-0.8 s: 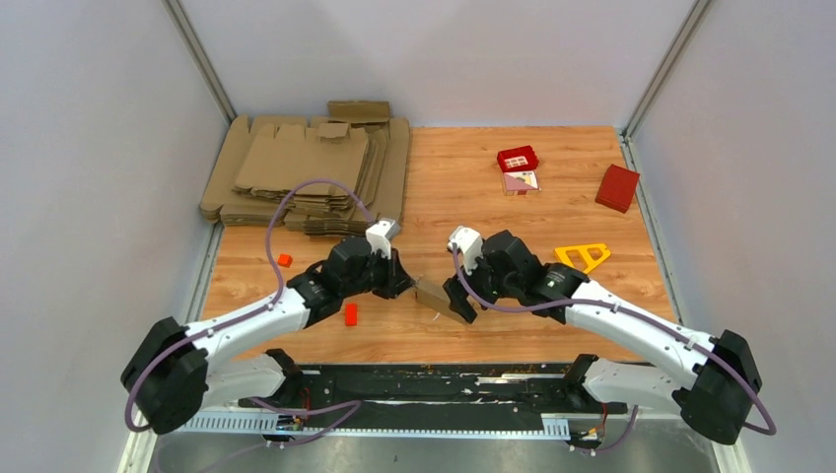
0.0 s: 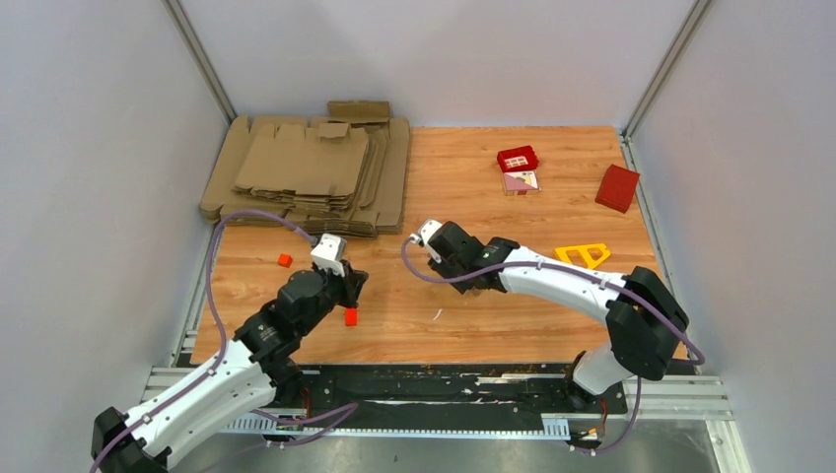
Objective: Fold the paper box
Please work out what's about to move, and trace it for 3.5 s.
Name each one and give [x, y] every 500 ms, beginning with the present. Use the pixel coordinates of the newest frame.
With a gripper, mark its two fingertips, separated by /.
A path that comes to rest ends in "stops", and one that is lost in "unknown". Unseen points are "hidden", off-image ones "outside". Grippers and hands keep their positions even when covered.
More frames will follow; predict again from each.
small brown cardboard box: [465, 278] [566, 194] [626, 169] [646, 194] stops
robot's left gripper: [365, 272]/[366, 272] [366, 278]/[367, 279] [368, 280]/[369, 281] [370, 281]/[371, 281] [366, 277]/[378, 282] [359, 275]/[388, 289] [345, 268]/[377, 280] [262, 251]/[297, 240]
robot's right gripper: [460, 278]/[466, 271] [572, 188]/[580, 184] [613, 168]/[620, 165] [614, 182]/[645, 174] [554, 166]/[594, 168] [543, 239]/[580, 238] stops

